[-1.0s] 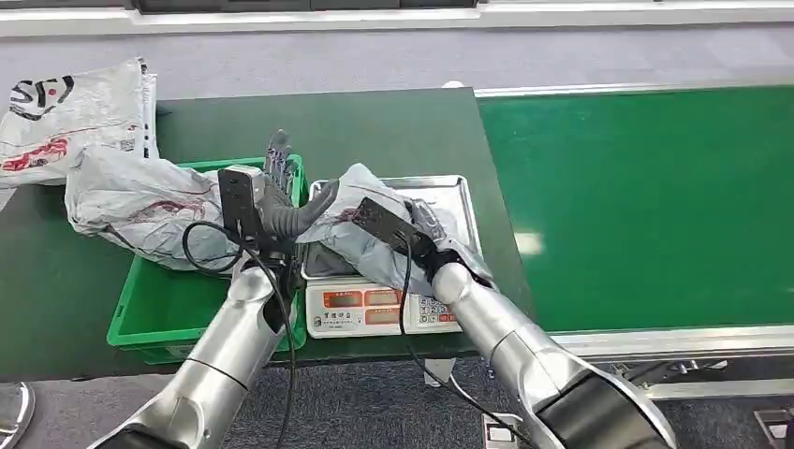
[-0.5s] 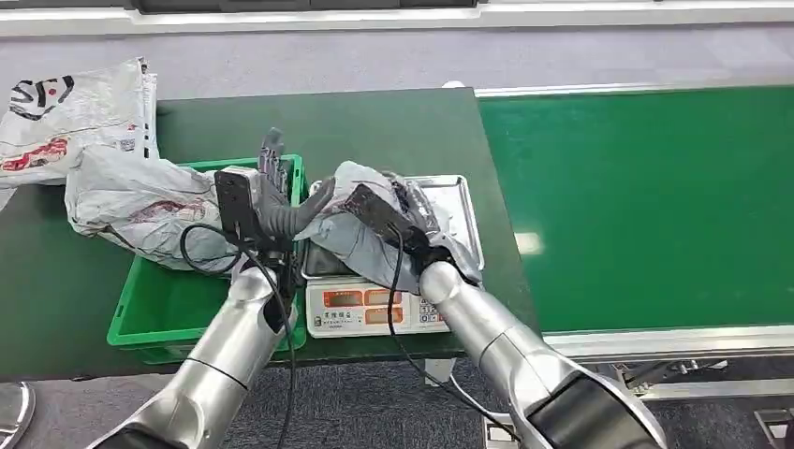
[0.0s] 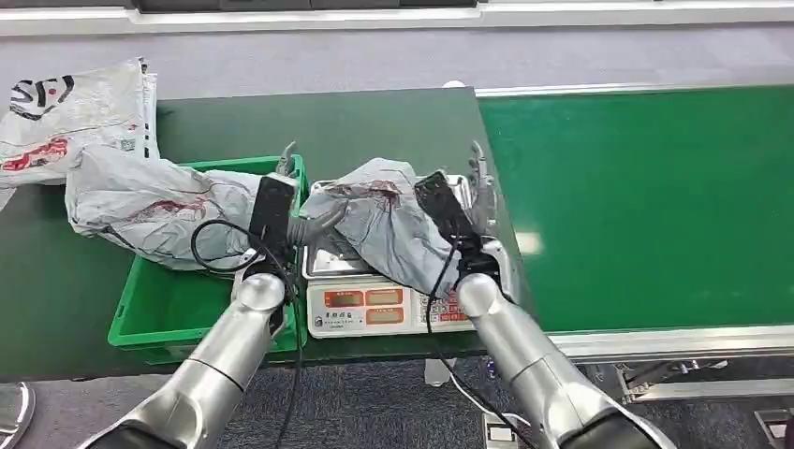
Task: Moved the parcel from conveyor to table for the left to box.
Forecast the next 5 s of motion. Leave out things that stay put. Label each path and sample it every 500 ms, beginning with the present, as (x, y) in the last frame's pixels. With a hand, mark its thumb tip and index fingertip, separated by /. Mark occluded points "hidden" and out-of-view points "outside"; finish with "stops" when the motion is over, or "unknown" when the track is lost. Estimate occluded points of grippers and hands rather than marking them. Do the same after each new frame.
grey plastic parcel: (386, 224) (392, 226) (409, 235) (405, 232) (383, 198) (282, 99) (205, 114) (209, 206) (209, 209) stops
left robot hand: (346, 202)/(294, 144) (368, 223)/(346, 175) (405, 250)/(403, 225) (395, 237)/(393, 205) (368, 187)/(359, 152) (266, 100)/(249, 55) (198, 114)/(173, 76) (249, 212)/(232, 190) (250, 217)/(233, 195) stops
right robot hand: (438, 181)/(474, 144) (495, 172)/(558, 139) (502, 182)/(561, 155) (503, 191)/(559, 166) (505, 195)/(561, 173) (512, 203)/(568, 184) (513, 210)/(570, 189) (515, 215)/(571, 193) (519, 218)/(574, 195) (522, 220)/(577, 198) (525, 223)/(580, 200)

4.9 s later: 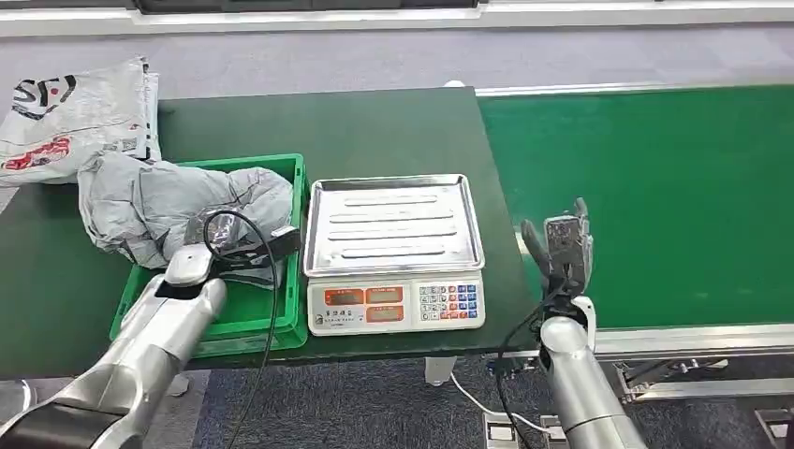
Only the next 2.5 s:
left robot hand: (251, 226)/(233, 205) (242, 206)/(208, 162) (233, 186)/(184, 120) (227, 184)/(182, 109) (268, 190)/(228, 114) (333, 195)/(295, 124)
right robot hand: (525, 222)/(579, 200) (527, 227)/(582, 203) (529, 231)/(585, 206) (530, 227)/(587, 202) (522, 214)/(567, 192) (509, 201)/(536, 181)

